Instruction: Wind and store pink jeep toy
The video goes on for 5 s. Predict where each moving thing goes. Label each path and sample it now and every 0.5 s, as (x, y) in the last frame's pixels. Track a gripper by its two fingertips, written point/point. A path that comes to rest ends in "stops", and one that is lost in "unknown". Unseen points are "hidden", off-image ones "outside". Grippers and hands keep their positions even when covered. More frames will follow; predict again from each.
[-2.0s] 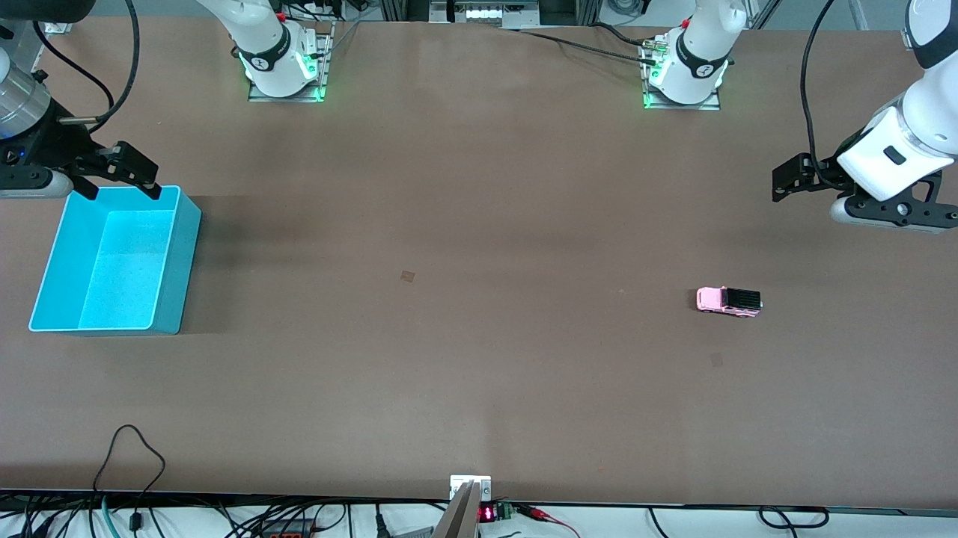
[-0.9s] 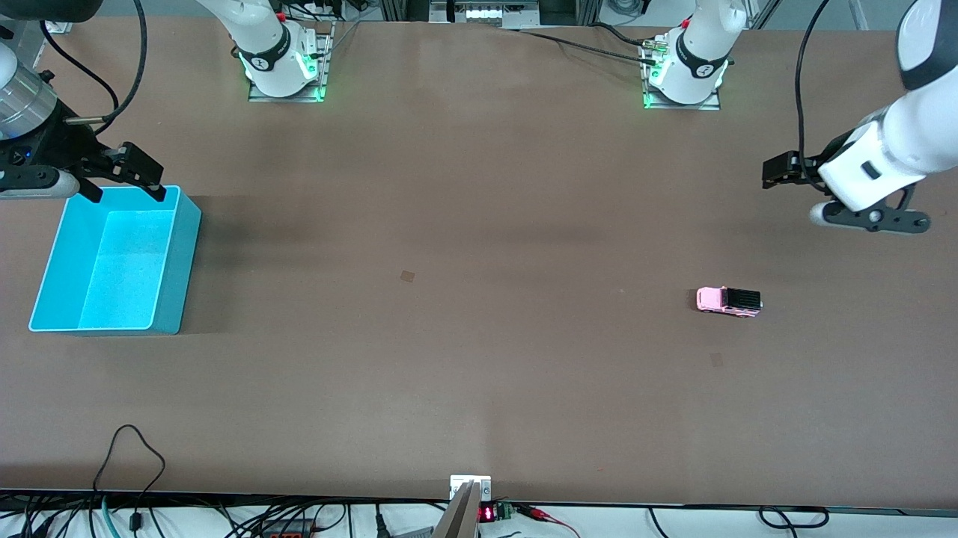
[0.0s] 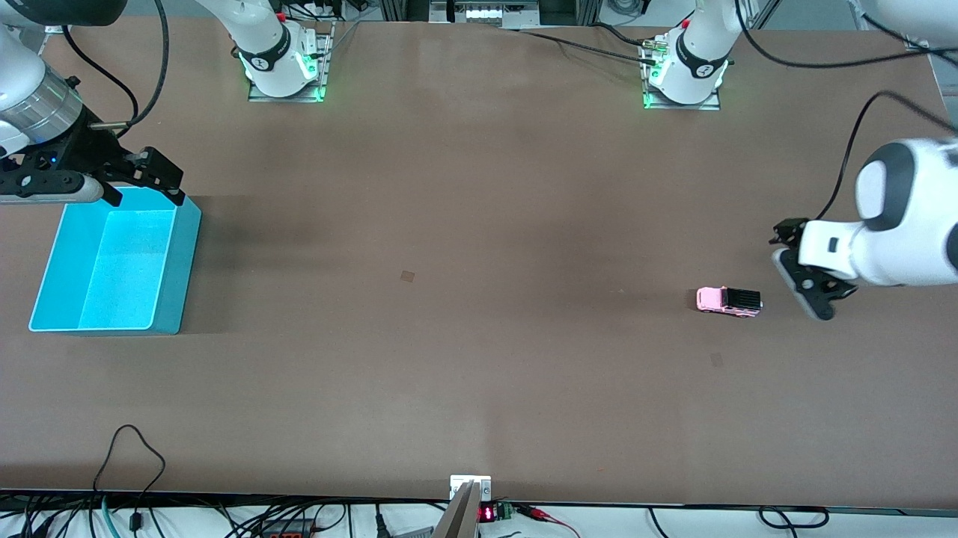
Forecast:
pink toy jeep: (729, 300) (729, 300) (729, 300) (729, 299) (734, 299) (775, 299) (823, 299) (821, 298) (810, 297) (762, 295) (684, 291)
robot's left gripper: (774, 243)/(799, 283) (748, 272)/(755, 313) (732, 277)/(736, 314) (730, 287)/(732, 307) (733, 287)/(735, 307) (795, 289)/(798, 309) (834, 288)/(837, 308) (827, 279)/(831, 309) (829, 270)/(831, 310) (803, 264)/(811, 307) (774, 235)/(801, 274)
robot's right gripper: (122, 199)/(179, 198) (107, 185)/(166, 185) (97, 179)/(156, 179) stops

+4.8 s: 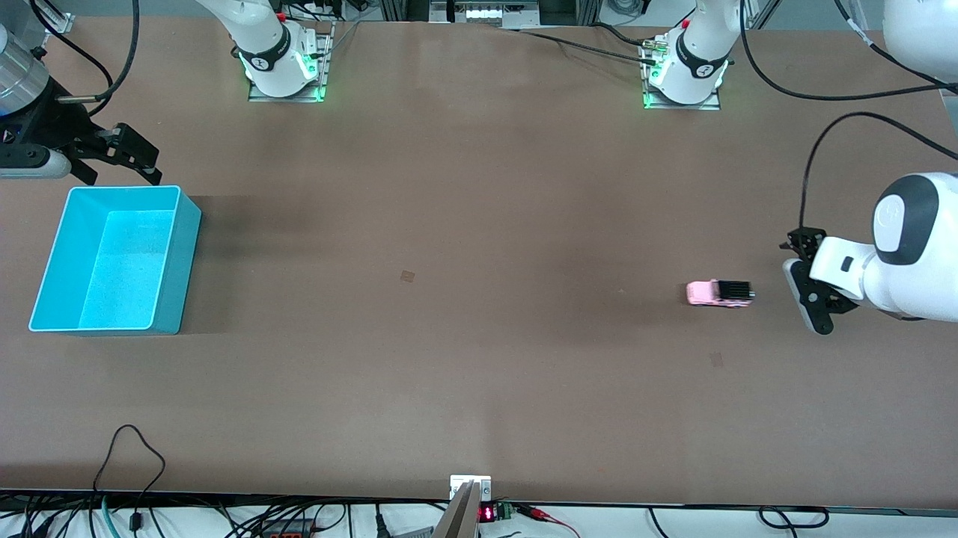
pink toy jeep: (720, 293) (627, 289) (528, 283) (437, 276) (349, 270) (285, 265) (245, 261) (232, 260) stops
robot's left gripper: (785, 246)/(804, 287) (754, 228)/(795, 258) (766, 228)/(826, 237) (796, 216)/(858, 220) (792, 206)/(854, 213) (790, 203)/(851, 210) (783, 200)/(845, 209) (775, 198)/(836, 208) (779, 198)/(841, 208) (782, 198)/(844, 208) (788, 198)/(851, 208)
robot's right gripper: (97, 178)/(156, 178) (97, 178)/(156, 178) (98, 178)/(157, 179) (99, 177)/(158, 177) (100, 177)/(158, 177) (104, 172)/(161, 173) (122, 173)/(176, 165) (154, 213)/(195, 185) (193, 255)/(215, 218) (214, 275)/(228, 238) (222, 276)/(235, 240)

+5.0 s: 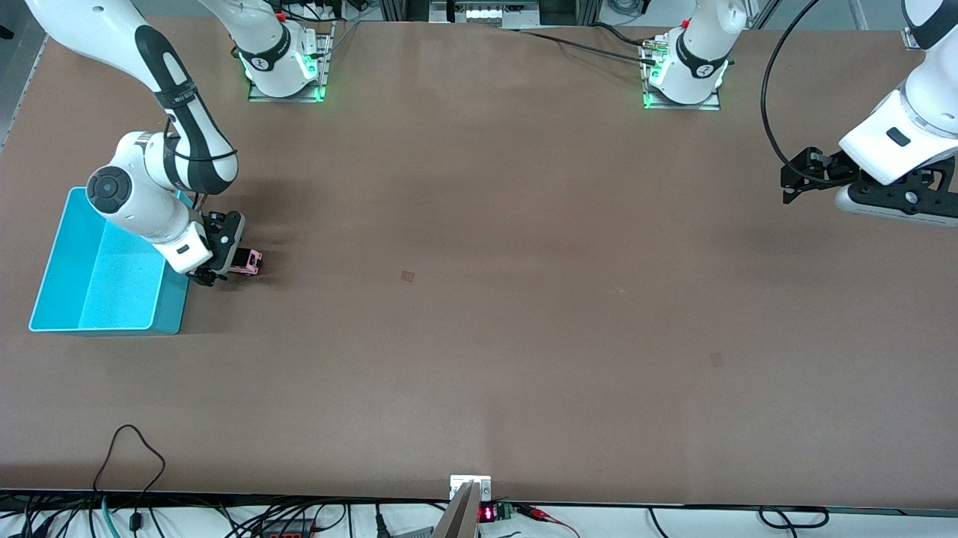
pink toy jeep: (232, 260) (231, 261) (227, 264) (192, 266) (149, 260) (116, 248) (115, 245) (126, 247) stops
robot's right gripper: (222, 276)/(235, 240) (227, 267)/(233, 248) (222, 270)/(229, 252) (182, 275)/(197, 257) (131, 263)/(153, 252) (93, 245)/(116, 242) (101, 246)/(121, 245) (116, 244)/(136, 244) (98, 248)/(137, 246) (70, 261)/(118, 250) (65, 251)/(116, 240)

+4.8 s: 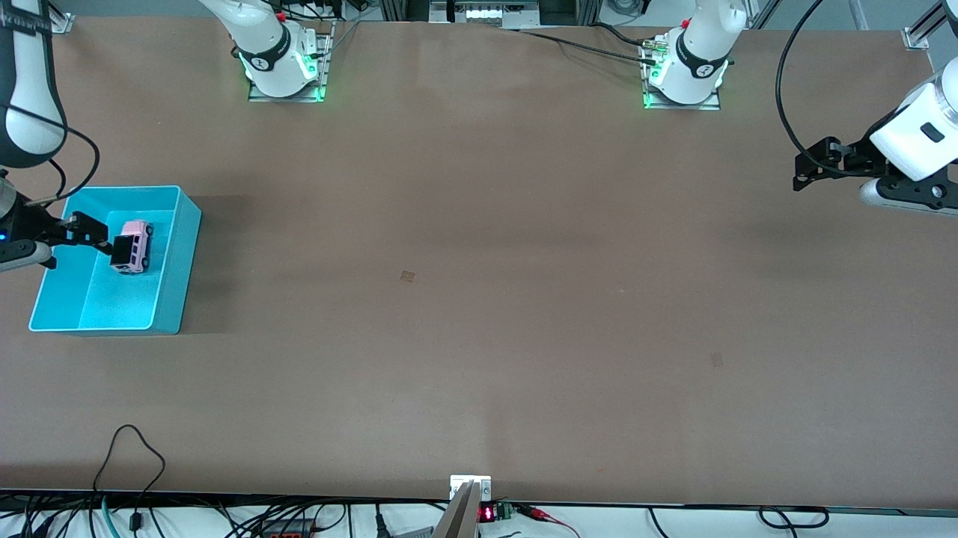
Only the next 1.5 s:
robot's right gripper: (59, 261)/(110, 249) (82, 230)/(134, 224) (106, 201)/(159, 198) (106, 166)/(163, 164)

